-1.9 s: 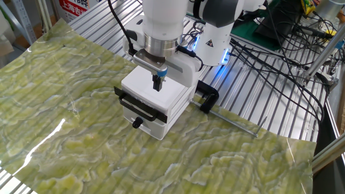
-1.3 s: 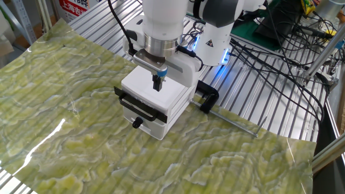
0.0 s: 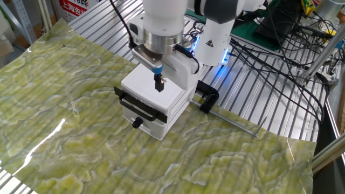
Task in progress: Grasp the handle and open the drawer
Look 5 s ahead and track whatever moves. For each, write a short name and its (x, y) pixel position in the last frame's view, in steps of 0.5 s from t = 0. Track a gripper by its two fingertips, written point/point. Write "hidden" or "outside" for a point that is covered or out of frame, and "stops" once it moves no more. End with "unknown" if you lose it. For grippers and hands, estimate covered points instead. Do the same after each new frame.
gripper: (159, 90)/(159, 90) (155, 88)/(155, 88) (154, 88)/(154, 88) (149, 87)/(149, 87) (143, 87)/(143, 87) (122, 84)/(122, 84) (111, 81)/(111, 81) (107, 82)/(107, 82) (105, 83)/(105, 83) stops

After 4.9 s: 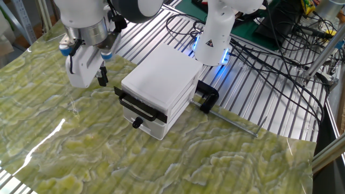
gripper: (104, 85)/(104, 85) (106, 85)/(106, 85) (106, 85)/(106, 85) (107, 89)/(107, 89) (107, 90)/(107, 90) (108, 90)/(108, 90) (108, 90)/(108, 90) (107, 88)/(107, 88) (106, 86)/(106, 86) (110, 84)/(110, 84) (111, 84)/(111, 84)

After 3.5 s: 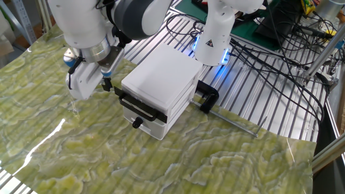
gripper: (108, 89)/(108, 89) (105, 86)/(105, 86) (109, 84)/(109, 84) (111, 84)/(111, 84) (111, 84)/(111, 84) (111, 84)/(111, 84) (118, 74)/(104, 94) (120, 75)/(105, 94) (122, 78)/(108, 95) (122, 82)/(109, 100) (122, 83)/(108, 102)

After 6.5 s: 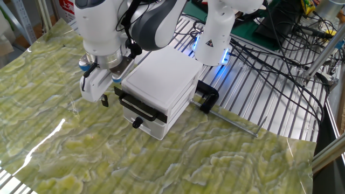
white drawer with black handle: (160, 86) (160, 86) (159, 87) (158, 88) (158, 88) (158, 88) (157, 90) (155, 92) (154, 94) (152, 95) (151, 96)
gripper: (121, 86)/(107, 105) (120, 86)/(106, 105) (120, 86)/(106, 105) (120, 86)/(106, 105) (119, 87)/(107, 103) (113, 94)/(113, 94) (112, 95)/(112, 95) (109, 98)/(109, 98) (107, 99)/(107, 99) (106, 100)/(106, 101) (105, 101)/(105, 101)

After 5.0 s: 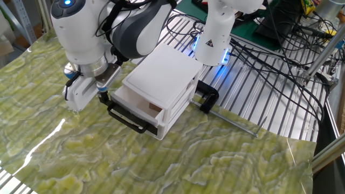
white drawer with black handle: (151, 96) (150, 98) (149, 99) (147, 101) (146, 102) stops
gripper: (105, 101)/(105, 101) (104, 104)/(104, 104) (103, 105)/(103, 105) (100, 106)/(100, 106) (98, 108)/(98, 108) (97, 108)/(97, 109) stops

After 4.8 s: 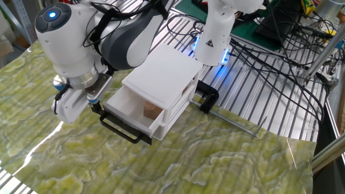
white drawer with black handle: (145, 105) (145, 105) (144, 105) (140, 109) (139, 111) stops
gripper: (97, 110)/(97, 110) (97, 111)/(97, 111) (96, 112)/(96, 112) (90, 116)/(90, 116) (90, 118)/(90, 118) (89, 119)/(89, 119) (88, 119)/(88, 119) (88, 119)/(88, 119) (88, 119)/(88, 119) (88, 119)/(88, 119) (97, 109)/(77, 130)

